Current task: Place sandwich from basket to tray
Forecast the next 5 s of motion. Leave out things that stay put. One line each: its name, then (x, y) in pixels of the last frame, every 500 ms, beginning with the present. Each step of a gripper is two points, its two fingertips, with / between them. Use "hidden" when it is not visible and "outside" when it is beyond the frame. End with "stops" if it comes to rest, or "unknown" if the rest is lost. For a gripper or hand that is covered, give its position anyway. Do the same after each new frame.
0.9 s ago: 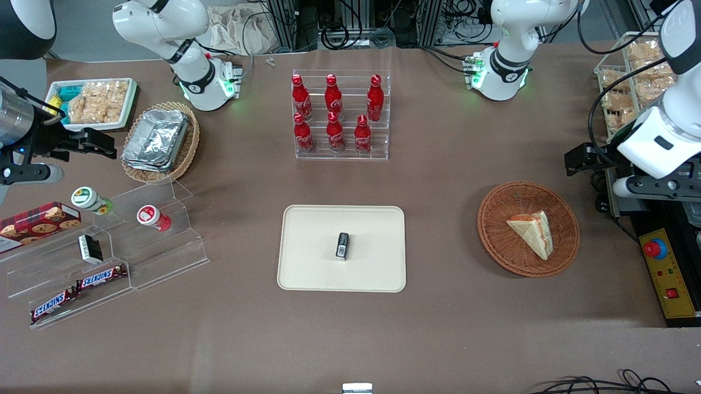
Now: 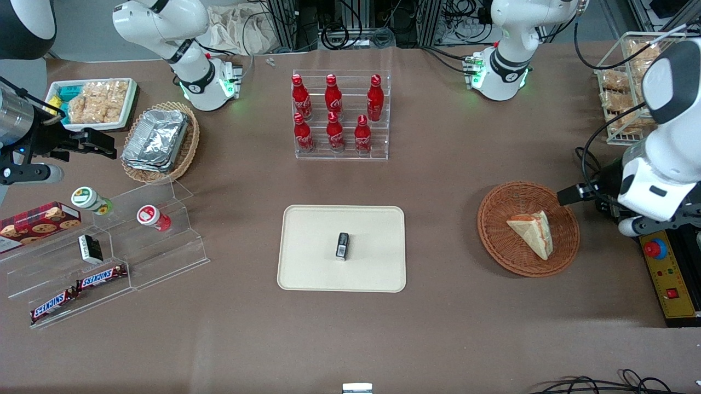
triangular sandwich: (532, 233) (532, 233) (532, 233) (532, 233) (532, 233) (532, 233) (526, 228) (516, 221) (467, 227) (384, 246) (389, 253)
gripper: (562, 208)/(600, 198) (558, 221)/(589, 205) (546, 234)/(567, 210) (534, 241)/(553, 218) (536, 235)/(555, 212) (530, 236)/(545, 217) (544, 235)/(550, 226) (550, 217)/(556, 212) (439, 211)/(447, 209) (381, 237)/(387, 237) (386, 245)/(392, 246)

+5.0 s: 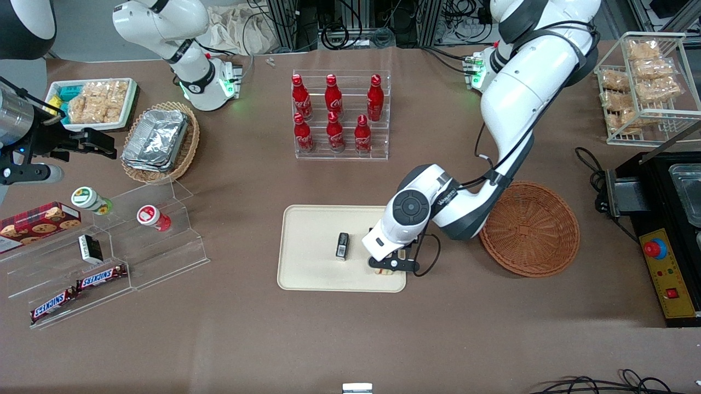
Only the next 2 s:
gripper: (385, 245)/(391, 246) (385, 248)/(396, 249) (386, 262)/(419, 259) (467, 250)/(504, 243) (525, 217)/(564, 216)

